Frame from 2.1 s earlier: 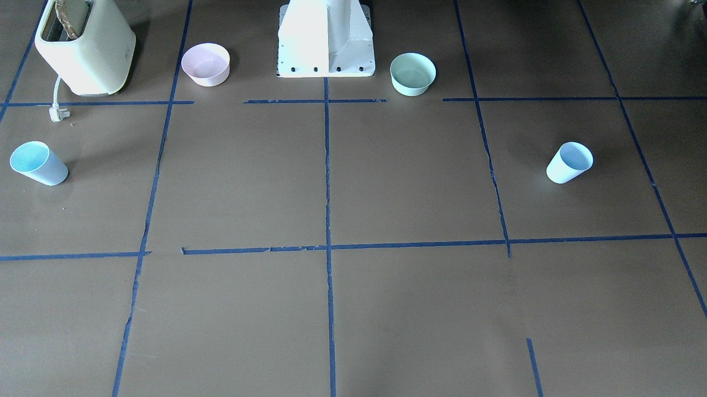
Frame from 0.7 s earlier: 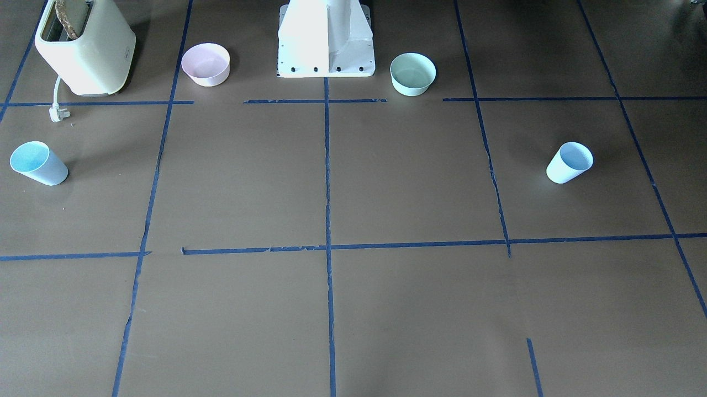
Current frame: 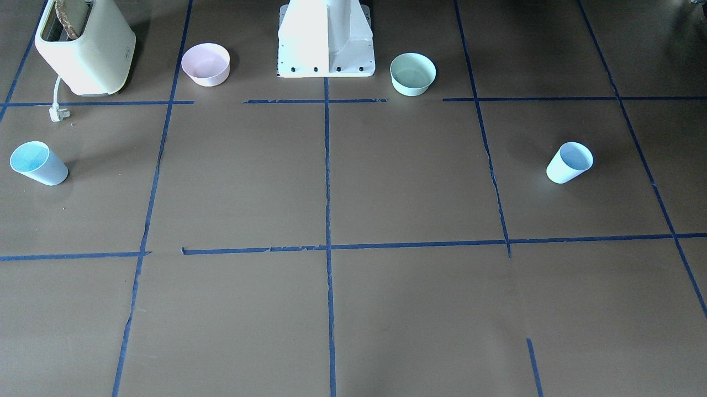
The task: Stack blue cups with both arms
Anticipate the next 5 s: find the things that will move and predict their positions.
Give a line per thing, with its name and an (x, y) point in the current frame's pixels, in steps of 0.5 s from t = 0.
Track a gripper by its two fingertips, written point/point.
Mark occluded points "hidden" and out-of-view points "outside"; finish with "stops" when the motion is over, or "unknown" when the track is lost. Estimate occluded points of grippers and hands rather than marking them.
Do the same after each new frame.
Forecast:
light blue cup: (569, 163) (569, 163) (569, 163) (569, 163) (569, 163) (549, 168) (472, 172) (366, 174) (351, 179) (336, 183) (325, 186)
robot's left gripper: outside (699, 146)/(659, 141) (636, 154)/(600, 147) (621, 151)/(586, 148) (605, 158)/(571, 157) (583, 164)/(568, 164) (486, 173)/(485, 173) (356, 176)/(355, 176) (332, 180)/(331, 180) (339, 182)/(338, 182) (342, 183)/(339, 183)

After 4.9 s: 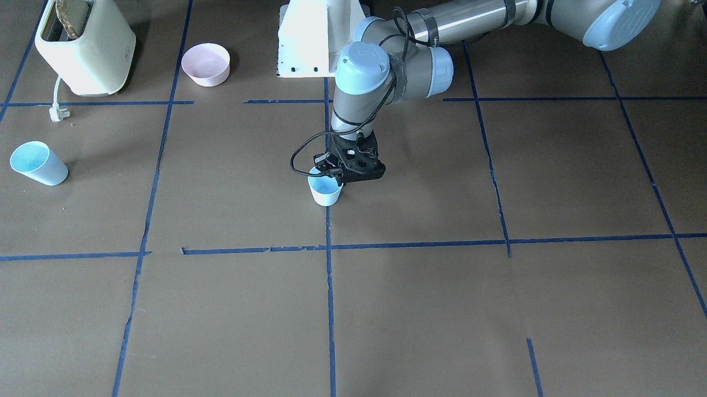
light blue cup: (39, 163) (39, 163) (39, 163) (39, 163) (39, 163) (39, 163) (51, 163) (114, 160) (209, 157) (297, 154) (314, 157)
robot's left gripper: (341, 183)/(339, 183) (358, 178)/(329, 180) (386, 168)/(345, 171) (389, 169)/(349, 172) (391, 170)/(351, 173) (392, 170)/(352, 173) (395, 171)/(355, 175) (399, 175)/(359, 178) (407, 180)/(366, 184) (430, 187)/(389, 188) (440, 187)/(399, 187)
robot's right gripper: outside outside outside (13, 151)/outside (30, 153)/outside (37, 158)/(2, 165) (35, 168)/(23, 171) (76, 167)/(74, 167) (199, 168)/(197, 168) (286, 157)/(285, 157) (308, 160)/(306, 160)

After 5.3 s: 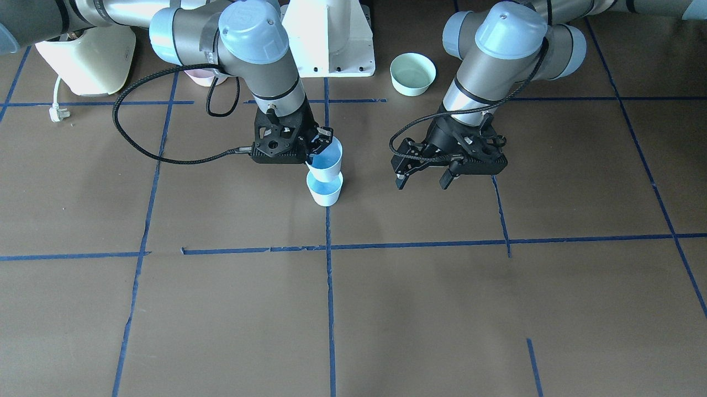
light blue cup: (324, 159) (324, 162) (325, 168) (324, 180) stops
robot's left gripper: (440, 187)/(399, 187) (439, 187)/(399, 186) (439, 186)/(398, 186) (441, 187)/(401, 186) (518, 194)/(476, 188) (705, 194)/(653, 183) outside outside outside outside outside
robot's right gripper: (309, 162)/(307, 162) (308, 166)/(306, 166) (312, 166)/(304, 166) (320, 164)/(279, 163) (213, 164)/(164, 169) (55, 174)/outside outside outside outside stops

